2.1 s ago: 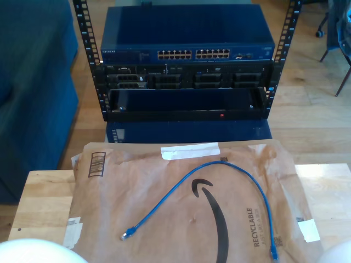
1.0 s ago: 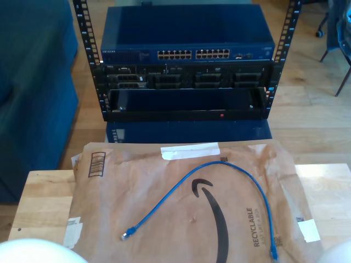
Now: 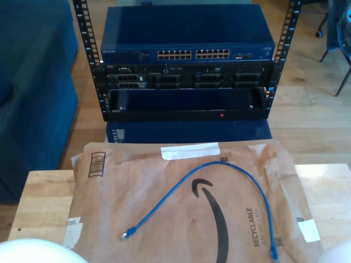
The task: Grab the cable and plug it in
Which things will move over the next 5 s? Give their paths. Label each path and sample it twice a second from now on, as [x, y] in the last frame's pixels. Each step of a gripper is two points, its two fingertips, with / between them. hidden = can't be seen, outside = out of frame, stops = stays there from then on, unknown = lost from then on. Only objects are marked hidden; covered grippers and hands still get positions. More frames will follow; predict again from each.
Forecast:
blue ethernet cable: [213, 163] [213, 163] [213, 163] [213, 163] [213, 163] [213, 163] [213, 163] [213, 163] [218, 164] [231, 165] [304, 185]
robot's left gripper: outside outside outside outside outside [14, 257]/[23, 222] [33, 255]/[41, 221] [34, 256]/[42, 222] [34, 256]/[42, 222] [46, 245]/[53, 213] [121, 199]/[124, 168]
robot's right gripper: outside outside outside outside [222, 166]/[242, 198] [156, 192]/[177, 221] [138, 211]/[158, 235] [138, 213]/[152, 232] [140, 217]/[150, 231] [151, 210]/[152, 212] [224, 178]/[225, 181]

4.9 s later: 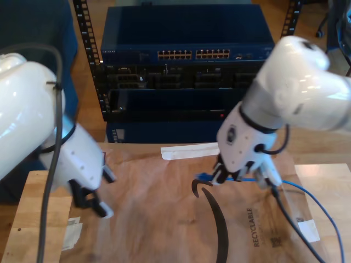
blue ethernet cable: [304, 191] [301, 162] [294, 147] [288, 152] [281, 157] [281, 157] [291, 138] [291, 138] [290, 138] stops
robot's left gripper: [106, 212]/[109, 181] [158, 169]/[162, 138] [181, 153]/[186, 121] [188, 141]/[193, 110] [187, 129]/[191, 103] [192, 99]/[198, 70] [188, 94]/[193, 66] [188, 93]/[193, 68] [191, 91]/[195, 68] [192, 88]/[195, 70] [195, 87]/[197, 72]
robot's right gripper: [219, 178]/[219, 181] [254, 115]/[254, 117] [233, 111]/[233, 113] [225, 127]/[225, 129] [212, 126]/[212, 128] [213, 122]/[213, 125] [226, 93]/[226, 96] [226, 91]/[226, 94] [224, 90]/[224, 92] [221, 90]/[221, 93] [220, 90]/[220, 93]

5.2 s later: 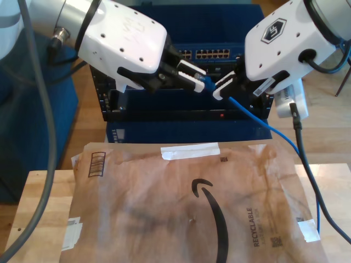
blue ethernet cable: [287, 140] [283, 138] [279, 137] [272, 137] [267, 136] [261, 132] [257, 129] [257, 129] [259, 127] [271, 132] [287, 135]
robot's left gripper: [196, 84]/[197, 75] [193, 83]/[194, 79] [183, 63]/[184, 60] [180, 59]/[183, 58] [168, 41]/[171, 41] [163, 33]/[167, 33] [162, 35]/[166, 35] [161, 37]/[165, 37] [158, 32]/[163, 32] [154, 35]/[166, 35] [139, 26]/[169, 27]
robot's right gripper: [220, 90]/[220, 93] [225, 68]/[225, 98] [231, 26]/[244, 85] outside/[232, 64] outside/[226, 70] outside/[196, 71] [183, 13]/[188, 65] [178, 20]/[181, 51] [177, 25]/[179, 46] [176, 30]/[176, 39] [167, 28]/[167, 37]

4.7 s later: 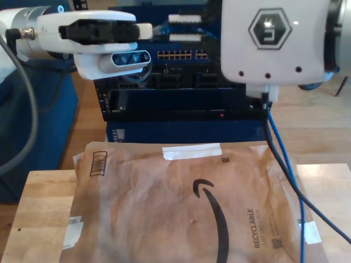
blue ethernet cable: [278, 135] [293, 135] [326, 150] [345, 162] [343, 171] [344, 178] [342, 179] [335, 175] [320, 164] [312, 161] [313, 167]
robot's left gripper: [147, 34]/[167, 34] [138, 52]/[153, 50] [49, 124]/[56, 104] outside outside outside outside outside outside stops
robot's right gripper: [177, 25]/[177, 34] [196, 17]/[196, 25] [276, 74]/[276, 79] [277, 125]/[277, 129] [275, 134]/[275, 138] [269, 150]/[269, 154] [269, 155]/[269, 159] [256, 128]/[255, 133] [236, 116]/[236, 120] [232, 83]/[232, 88] [233, 89]/[233, 93]

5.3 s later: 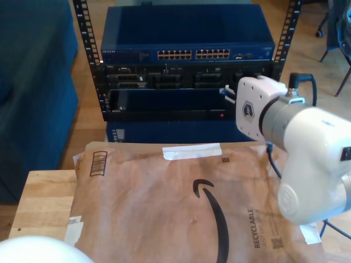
blue ethernet cable: [314, 168] [313, 169] [302, 151] [291, 140] stops
robot's right gripper: [233, 92]/[233, 96] [235, 84]/[235, 89] [228, 67]/[227, 71] [216, 53]/[215, 57] [235, 61]/[234, 64] [229, 60]/[229, 64] [230, 59]/[230, 62] [230, 59]/[229, 62] stops

